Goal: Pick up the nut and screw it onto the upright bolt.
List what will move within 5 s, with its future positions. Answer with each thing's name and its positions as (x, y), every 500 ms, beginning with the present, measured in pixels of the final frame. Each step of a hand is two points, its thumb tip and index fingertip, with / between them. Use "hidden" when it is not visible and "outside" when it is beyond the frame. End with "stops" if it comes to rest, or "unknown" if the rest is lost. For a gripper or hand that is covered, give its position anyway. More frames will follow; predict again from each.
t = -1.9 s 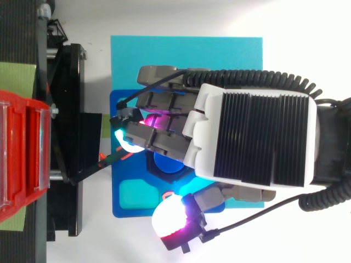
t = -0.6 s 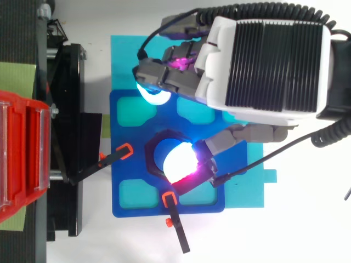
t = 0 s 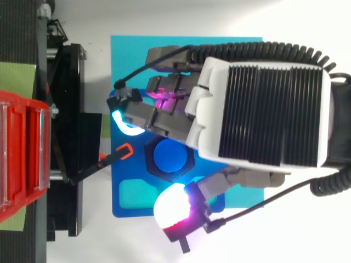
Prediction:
five-fingered robot hand with glowing fingertips: (166, 206)/(126, 124) (164, 237)/(121, 153) (166, 239)/(121, 158) (168, 233)/(123, 154) (172, 212)/(135, 139) (175, 190)/(151, 127) (171, 185)/(149, 116) (162, 201)/(127, 121) (158, 218)/(121, 139) (162, 215)/(128, 142) (167, 206)/(139, 135)

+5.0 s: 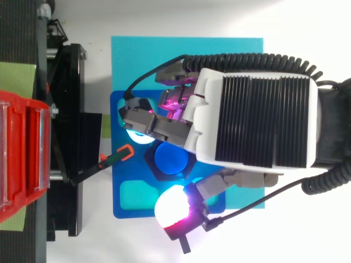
five-fingered robot hand with glowing fingertips: (167, 206)/(139, 135) (170, 191)/(151, 128) (168, 180)/(150, 115) (163, 181)/(133, 106) (150, 203)/(115, 128) (152, 214)/(125, 144) (155, 216)/(131, 149) (161, 200)/(136, 140) (166, 187)/(141, 131) (166, 181)/(147, 125) (165, 176)/(145, 116)

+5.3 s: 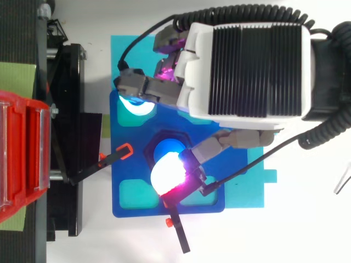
five-fingered robot hand with glowing fingertips: (163, 173)/(136, 106) (163, 182)/(114, 109) (163, 195)/(109, 127) (166, 200)/(115, 132) (171, 204)/(124, 136) (177, 205)/(134, 138) (178, 201)/(136, 136) (180, 194)/(139, 134) (182, 189)/(141, 132) (184, 190)/(145, 129) (195, 191)/(152, 122)

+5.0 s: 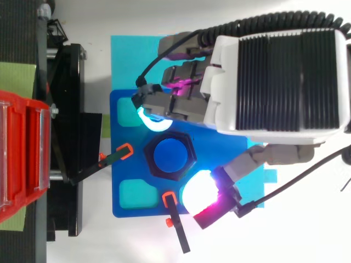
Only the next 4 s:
five-fingered robot hand with glowing fingertips: (195, 191)/(152, 122) (259, 161)/(213, 80) (297, 146)/(253, 49) (306, 158)/(255, 51) (299, 184)/(236, 75) (293, 194)/(222, 73) (293, 194)/(216, 70) stops

